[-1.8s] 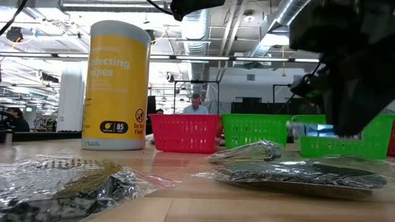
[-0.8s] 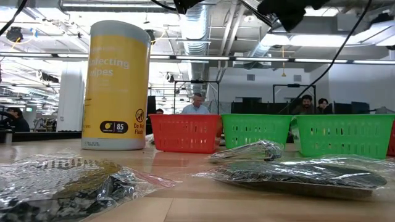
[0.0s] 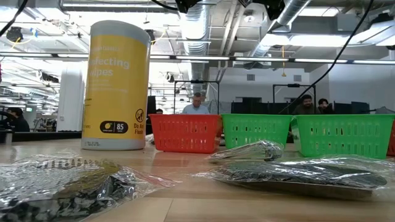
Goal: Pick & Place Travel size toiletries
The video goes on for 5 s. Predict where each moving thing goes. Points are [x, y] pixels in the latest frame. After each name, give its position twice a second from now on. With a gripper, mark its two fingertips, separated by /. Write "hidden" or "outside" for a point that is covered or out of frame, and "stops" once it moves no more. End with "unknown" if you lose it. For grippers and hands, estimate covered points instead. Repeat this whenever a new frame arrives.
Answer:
small wrapped toothpaste tube: [239, 1] hidden hidden [224, 18] [217, 45] [209, 72] [204, 91] [201, 98] [198, 102] hidden hidden
robot's left gripper: outside outside outside [219, 15]/[220, 15] [206, 57]/[206, 57] [206, 80]/[207, 80] [209, 76]/[210, 76] [204, 93]/[204, 93] stops
robot's right gripper: outside outside outside [240, 18]/[239, 22] [241, 28]/[241, 32] [241, 28]/[241, 32] [241, 27]/[240, 31] [243, 32]/[242, 35] [244, 33]/[243, 37] [245, 34]/[244, 38] [246, 37]/[246, 40]

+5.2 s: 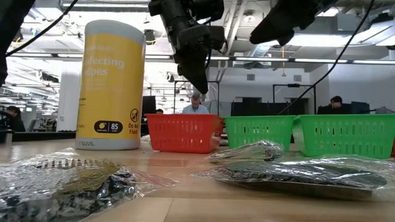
blue razor in clear wrapper: hidden hidden hidden hidden hidden hidden hidden hidden hidden [364, 97] [307, 31]
robot's left gripper: [205, 91]/[206, 90] [214, 67]/[214, 65] [223, 34]/[223, 30] [224, 32]/[223, 28] [224, 32]/[223, 28] [223, 32]/[223, 28] [223, 32]/[223, 28] [223, 32]/[223, 28] [223, 32]/[223, 28] [225, 29]/[225, 25] [235, 20]/[236, 16]
robot's right gripper: [252, 37]/[251, 41] [322, 41]/[312, 47] outside outside outside outside outside outside outside [367, 92]/[357, 92] [290, 30]/[287, 31]

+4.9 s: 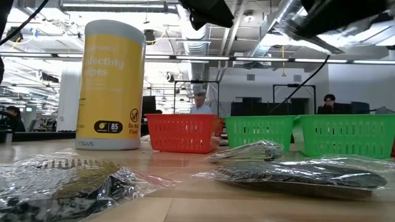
blue razor in clear wrapper: [310, 37] [295, 9] hidden hidden hidden hidden hidden hidden hidden hidden [215, 54]
robot's left gripper: [232, 23]/[232, 19] [248, 9]/[249, 4] outside outside outside outside outside outside outside [227, 39]/[227, 38] [213, 67]/[213, 67]
robot's right gripper: [298, 37]/[295, 39] [278, 1]/[277, 3] outside outside outside outside outside outside outside outside outside

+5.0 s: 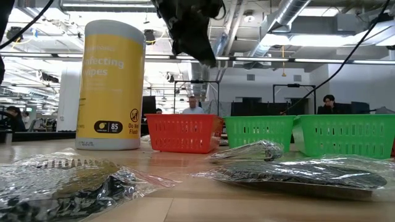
blue razor in clear wrapper: [215, 54] [210, 70] [207, 82] [202, 92] [194, 103] [190, 113] [190, 119] stops
robot's left gripper: [213, 67]/[213, 67] [212, 83]/[212, 82] [207, 94]/[207, 93] [202, 104]/[202, 104] [192, 116]/[192, 115] [194, 115]/[195, 114] [198, 113]/[199, 113] [203, 111]/[204, 110] stops
robot's right gripper: outside outside outside outside outside outside outside outside [279, 24]/[272, 29] [280, 76]/[272, 80] [280, 95]/[266, 104]

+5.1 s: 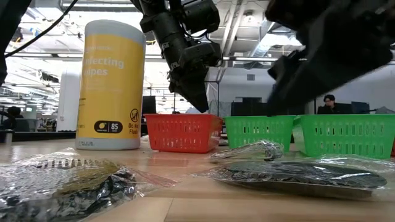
slim toiletry in clear wrapper: [248, 151] [248, 151] [248, 151] [248, 151] [214, 148] [210, 146] [209, 137] [214, 130] [220, 123] [249, 93] [248, 46]
black hairbrush in clear bag: [297, 175] [297, 175] [297, 175] [297, 175] [280, 178] [277, 175] [290, 171] [300, 162] [302, 152] [315, 161] [315, 161]
robot's left gripper: [204, 111]/[206, 110] [204, 111]/[206, 110] [206, 110]/[207, 109] [206, 110]/[208, 109] [207, 110]/[208, 109] [207, 110]/[208, 109] [207, 110]/[208, 108] [208, 109]/[209, 108] [209, 109]/[210, 108] [211, 96]/[213, 94] [220, 38]/[221, 35]
robot's right gripper: [284, 105]/[267, 113] [265, 127]/[252, 136] [272, 122]/[260, 133] [264, 123]/[257, 135] [243, 177]/[241, 173] [244, 171]/[244, 171] [251, 160]/[251, 160] [256, 131]/[256, 131] [258, 103]/[258, 103] [269, 60]/[269, 60] [266, 29]/[266, 29]

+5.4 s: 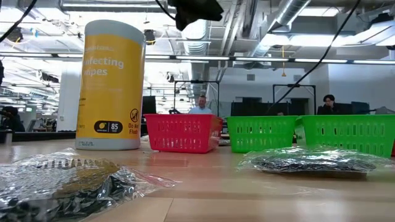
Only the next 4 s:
slim toiletry in clear wrapper: [248, 9] [250, 1] hidden hidden hidden hidden hidden hidden [197, 86]
robot's left gripper: [221, 16]/[222, 12] outside outside outside outside outside [225, 11]/[225, 10] [207, 59]/[207, 58] [200, 100]/[200, 100]

